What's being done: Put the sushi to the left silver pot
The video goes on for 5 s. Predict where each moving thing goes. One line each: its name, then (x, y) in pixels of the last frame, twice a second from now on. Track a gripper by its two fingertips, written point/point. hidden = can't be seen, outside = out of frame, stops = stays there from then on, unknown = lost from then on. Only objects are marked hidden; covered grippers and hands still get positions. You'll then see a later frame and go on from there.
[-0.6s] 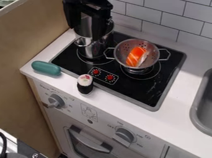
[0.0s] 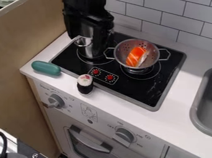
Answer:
black and white sushi roll: (85, 85) (85, 85) (85, 85) (85, 85) (85, 85) (85, 85) (85, 85) (85, 81) (87, 57) (88, 33) (89, 10)
black robot gripper: (73, 38)/(96, 55) (72, 48)/(95, 64) (71, 57)/(94, 72) (70, 67)/(94, 80) (69, 74)/(93, 87) (67, 81)/(91, 94) (69, 87)/(90, 98) (76, 85)/(90, 92) (78, 61)/(90, 68) (80, 38)/(90, 43) (82, 14)/(90, 18)

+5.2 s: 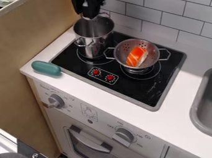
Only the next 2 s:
black robot gripper: (80, 14)/(91, 19) (77, 15)/(95, 22) (74, 11)/(95, 18) (63, 14)/(82, 22) (51, 17)/(69, 26)

